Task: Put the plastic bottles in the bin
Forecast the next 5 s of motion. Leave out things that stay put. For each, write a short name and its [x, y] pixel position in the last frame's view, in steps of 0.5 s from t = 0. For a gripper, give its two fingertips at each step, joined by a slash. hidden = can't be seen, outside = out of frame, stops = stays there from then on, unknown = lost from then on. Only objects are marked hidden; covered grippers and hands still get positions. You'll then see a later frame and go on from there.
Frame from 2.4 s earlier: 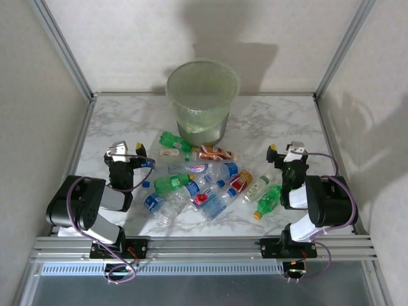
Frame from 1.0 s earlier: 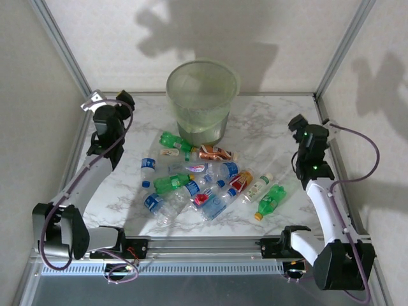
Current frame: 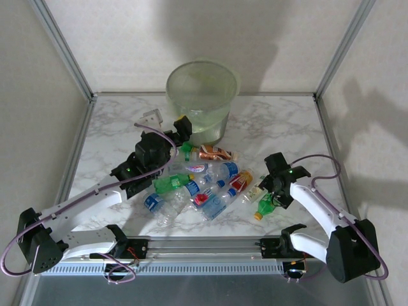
green bottle with yellow cap: [269, 201] [268, 201] [253, 161] [235, 112] [220, 73] hidden hidden hidden hidden hidden hidden
robot's left gripper: [161, 123]/[183, 116] [163, 119]/[185, 113] [162, 113]/[183, 106] [156, 112]/[174, 102] [155, 114]/[171, 103] [149, 119]/[165, 107] [133, 149]/[151, 134] [131, 175]/[151, 162] [135, 178]/[154, 167] [136, 172]/[153, 161] [137, 170]/[152, 160]
robot's right gripper: [266, 189]/[281, 201] [267, 193]/[278, 202] [269, 148]/[279, 158] [244, 76]/[254, 84] [216, 64]/[225, 70] [211, 69]/[225, 77] [225, 87]/[245, 94] [234, 108]/[254, 115] [234, 113]/[253, 120] [233, 115]/[252, 123] [232, 117]/[251, 124]

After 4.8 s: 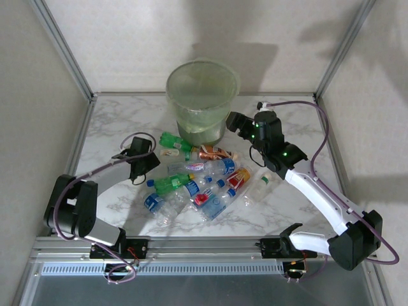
small clear bottle with blue cap: [149, 167] [149, 167] [148, 166] [148, 165] [150, 165] [148, 163] [139, 125] [164, 100] [197, 85] hidden hidden
robot's left gripper: [137, 171]/[152, 161] [138, 168]/[151, 160] [138, 166]/[149, 158] [136, 164]/[150, 155] [139, 164]/[152, 156] [138, 163]/[149, 156] [127, 123]/[139, 115] [156, 68]/[168, 59] [189, 76]/[201, 69] [188, 78]/[203, 68] [192, 70]/[211, 64]
robot's right gripper: [232, 116]/[251, 123] [232, 118]/[251, 126] [233, 122]/[251, 129] [235, 122]/[253, 130] [235, 124]/[253, 132] [235, 124]/[253, 132] [238, 124]/[256, 132] [243, 134]/[261, 142] [246, 138]/[263, 146] [250, 143]/[268, 153] [258, 155]/[277, 167]

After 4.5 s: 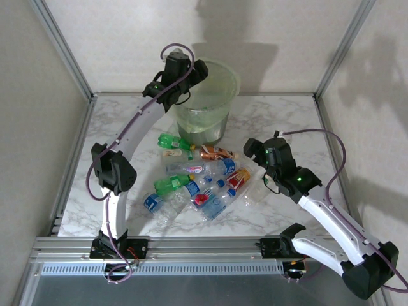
clear bottle with white and green label: [258, 189] [257, 189] [257, 189] [258, 187] [259, 185] [259, 182] [249, 150] [241, 117] [235, 114] [230, 114] [226, 113]
robot's left gripper: [188, 77]/[203, 68] [190, 70]/[209, 65] [185, 114]/[200, 111] [186, 117]/[199, 115] [187, 120]/[200, 117] [188, 121]/[201, 118] [195, 124]/[210, 123] [216, 132]/[225, 134] [227, 132]/[231, 135] [232, 128]/[233, 129] [231, 129]/[233, 130]
robot's right gripper: [250, 144]/[269, 153] [258, 155]/[276, 168] [250, 177]/[267, 189] [251, 183]/[266, 194] [252, 185]/[265, 194] [255, 172]/[266, 181] [254, 142]/[263, 149] [245, 115]/[250, 119] [241, 110]/[242, 112] [232, 115]/[233, 116] [234, 113]/[235, 116]

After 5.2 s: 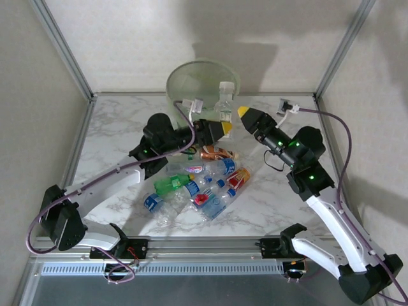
clear bottle with white and green label: [225, 112] [207, 55] [204, 76] [203, 92] hidden hidden hidden hidden hidden hidden hidden
bottle with red and gold label: [240, 178] [240, 178] [240, 178] [240, 178] [240, 178] [239, 178] [241, 179] [245, 179] [247, 173] [245, 151] [226, 149]
robot's left gripper: [227, 124]/[230, 125] [204, 68]/[217, 68] [195, 88]/[210, 86] [188, 83]/[210, 80] [165, 80]/[187, 75] [176, 105]/[195, 102] [178, 104]/[197, 102] [178, 104]/[197, 102] [179, 105]/[198, 102] [188, 104]/[206, 101] [208, 115]/[223, 115]
robot's right gripper: [240, 109]/[245, 115] [252, 122]/[265, 133] [256, 129]/[270, 142] [254, 132]/[269, 145] [245, 146]/[262, 158] [239, 162]/[255, 174] [235, 172]/[249, 183] [235, 177]/[248, 186] [241, 169]/[251, 176] [236, 149]/[246, 152] [217, 148]/[227, 147]

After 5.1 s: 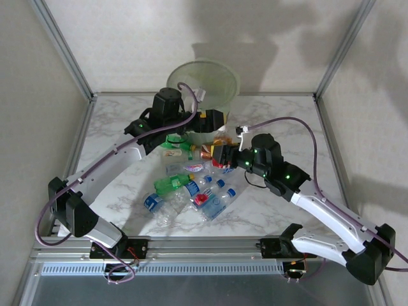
bottle with red and gold label: [221, 149] [220, 149] [221, 146] [217, 123] [206, 91] [194, 79] [195, 91] [195, 103] [196, 107] stops
robot's left gripper: [210, 118]/[225, 118] [218, 127]/[229, 129] [225, 130]/[230, 131] [224, 119]/[229, 119] [175, 57]/[180, 53] [182, 66]/[188, 61] [181, 69]/[195, 60] [134, 71]/[153, 57] [128, 151]/[144, 139] [131, 189]/[144, 178] [137, 198]/[148, 187]
robot's right gripper: [213, 148]/[222, 147] [210, 148]/[221, 146] [211, 149]/[221, 147] [212, 146]/[229, 143] [218, 147]/[236, 145] [229, 145]/[249, 148] [234, 143]/[253, 147] [235, 140]/[255, 144] [234, 139]/[255, 144] [237, 142]/[257, 147] [237, 142]/[257, 148]

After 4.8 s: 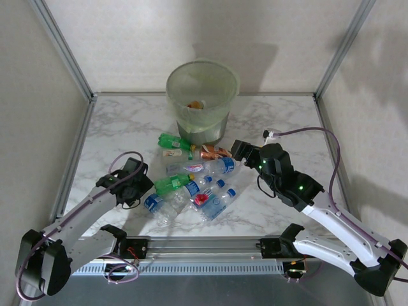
clear bottle with blue label and white cap: [158, 207] [158, 207] [159, 207] [167, 181] [176, 154] [184, 130] [192, 119] [197, 119] [202, 117] [207, 91] [207, 77]
robot's left gripper: [134, 196]/[146, 184] [139, 198]/[148, 188] [141, 197]/[147, 191] [143, 188]/[148, 183] [154, 145]/[159, 141] [172, 104]/[174, 100] [181, 96]/[183, 92] [187, 98]/[188, 93] [187, 102]/[190, 89] [179, 102]/[188, 88] [162, 104]/[176, 91]
robot's right gripper: [237, 142]/[257, 148] [237, 143]/[256, 148] [236, 143]/[256, 148] [235, 138]/[255, 143] [216, 136]/[236, 134] [202, 143]/[218, 138] [194, 142]/[208, 137] [195, 140]/[206, 137] [198, 138]/[206, 136] [202, 106]/[214, 107] [196, 88]/[209, 90]

